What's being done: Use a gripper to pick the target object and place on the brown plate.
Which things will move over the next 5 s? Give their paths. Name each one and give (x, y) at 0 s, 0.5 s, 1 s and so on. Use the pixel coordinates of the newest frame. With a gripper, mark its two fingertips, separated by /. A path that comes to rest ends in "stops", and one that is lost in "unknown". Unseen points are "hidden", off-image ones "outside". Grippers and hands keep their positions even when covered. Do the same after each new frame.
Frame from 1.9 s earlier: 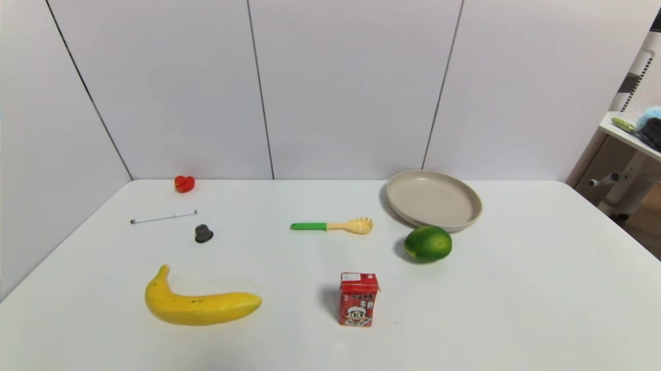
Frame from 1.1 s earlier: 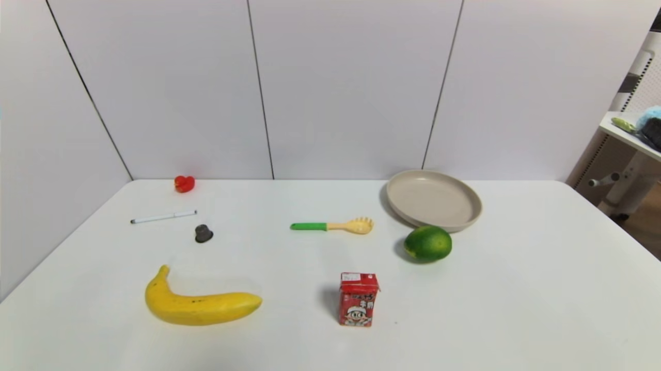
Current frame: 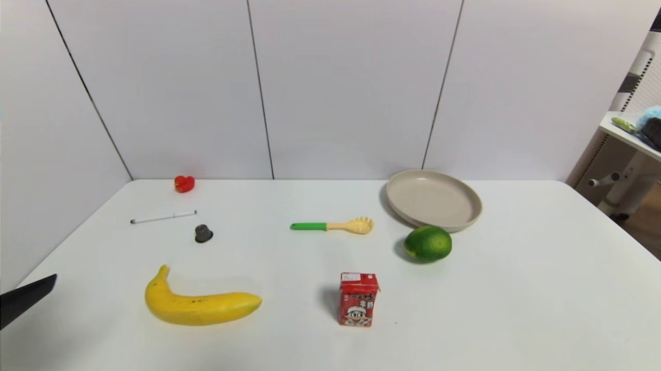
yellow banana: (198, 306) (198, 306) (198, 306) (198, 306) (198, 306) (198, 308) (202, 295) (238, 210) (329, 145) (409, 147) (433, 162)
black gripper: (0, 350)/(57, 274) (73, 356)/(118, 281) (146, 362)/(179, 287) (181, 358)/(207, 289) (191, 349)/(212, 288) (198, 334)/(212, 293) (209, 309)/(215, 282) (247, 224)/(248, 198) (337, 159)/(330, 135) (413, 162)/(404, 141) (438, 176)/(426, 156)

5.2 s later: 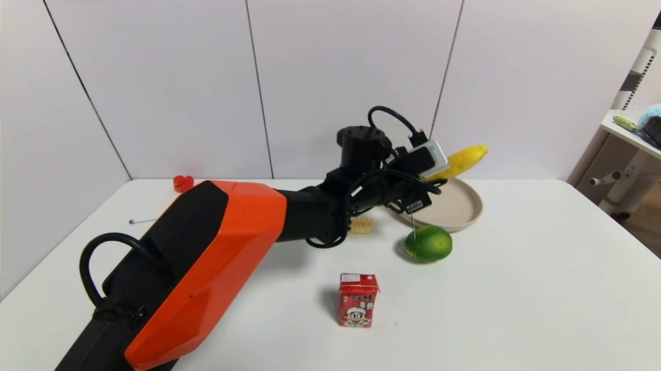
yellow banana: (441, 168) (440, 183) (437, 192) (431, 195) stops
black gripper: (446, 181)/(434, 163) (448, 197)/(435, 178) (451, 209)/(431, 183) (432, 203)/(407, 162) (389, 180)/(366, 130) (213, 246)/(195, 171) (105, 307)/(44, 244) (75, 343)/(5, 278) outside outside outside

